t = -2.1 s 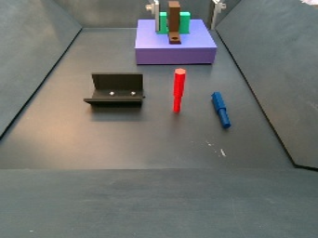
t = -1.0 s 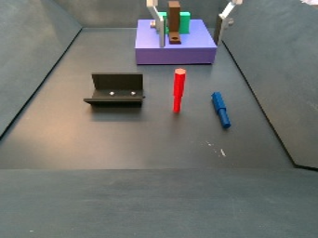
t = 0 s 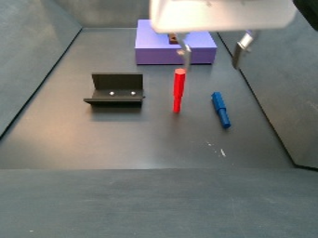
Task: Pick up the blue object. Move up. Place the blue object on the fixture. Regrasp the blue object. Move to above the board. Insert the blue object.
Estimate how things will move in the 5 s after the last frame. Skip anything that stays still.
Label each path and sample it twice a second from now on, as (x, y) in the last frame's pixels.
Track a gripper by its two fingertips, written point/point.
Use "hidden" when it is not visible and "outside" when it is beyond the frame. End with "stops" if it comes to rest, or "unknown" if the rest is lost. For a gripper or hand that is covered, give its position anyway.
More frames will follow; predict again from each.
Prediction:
gripper: (186, 68)/(232, 67) (210, 80)/(252, 78) (208, 76)/(247, 75) (203, 80)/(240, 79) (201, 87)/(236, 87) (201, 93)/(235, 93) (202, 97)/(236, 97) (202, 98)/(237, 97) (203, 99)/(237, 99) (212, 98)/(227, 98) (209, 97)/(224, 96)

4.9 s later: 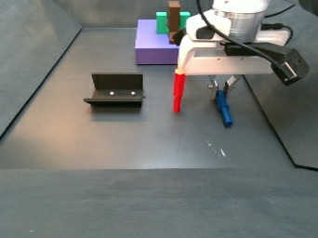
blue peg: (224, 108) (221, 107) (222, 99) (222, 85) (222, 69) (200, 36) (178, 6) (164, 13) (150, 19) (135, 27) (119, 41)
gripper: (210, 96)/(225, 96) (208, 96)/(223, 96) (207, 91)/(222, 91) (210, 76)/(226, 76) (208, 54)/(227, 56) (190, 11)/(212, 14) outside outside outside (129, 8)/(148, 12) (114, 21)/(133, 25)

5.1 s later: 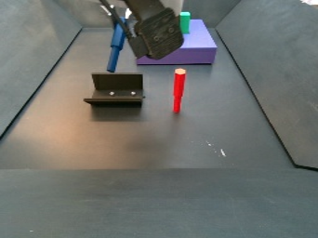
blue peg: (116, 44) (111, 55) (111, 65) (112, 72) (112, 74) (112, 75) stops
gripper: (111, 22)/(130, 27) (105, 35)/(123, 40) (104, 47)/(122, 51) (105, 53)/(122, 57) (107, 57)/(123, 60) (104, 58)/(120, 60) (103, 59)/(119, 61) (103, 61)/(119, 62) (93, 61)/(129, 63) (83, 45)/(122, 49) (70, 36)/(111, 44)

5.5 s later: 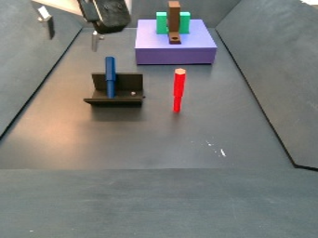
gripper: (50, 35)/(92, 47) (32, 33)/(75, 49) (21, 32)/(65, 50) (26, 32)/(70, 50) (30, 30)/(75, 41) (44, 40)/(87, 48) (67, 50)/(107, 57) (79, 60)/(117, 66) (86, 63)/(124, 68) (92, 66)/(128, 70) (92, 66)/(127, 70)

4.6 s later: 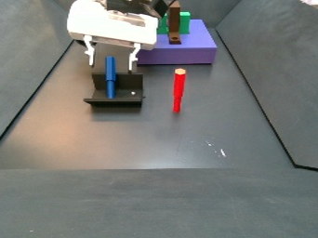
blue peg: (110, 77) (110, 77) (109, 77) (106, 74) (103, 67) (101, 61) (99, 57) hidden hidden hidden hidden
gripper: (92, 66)/(128, 71) (91, 66)/(127, 70) (96, 66)/(118, 68) (98, 65)/(114, 67) (98, 65)/(114, 67) (97, 65)/(113, 67) (84, 13)/(104, 16) outside outside outside outside

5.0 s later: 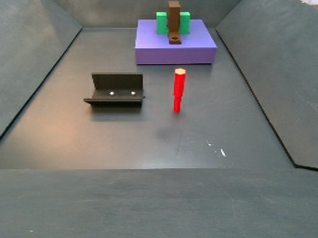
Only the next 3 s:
gripper: outside outside outside outside outside outside (165, 5)/(176, 5)

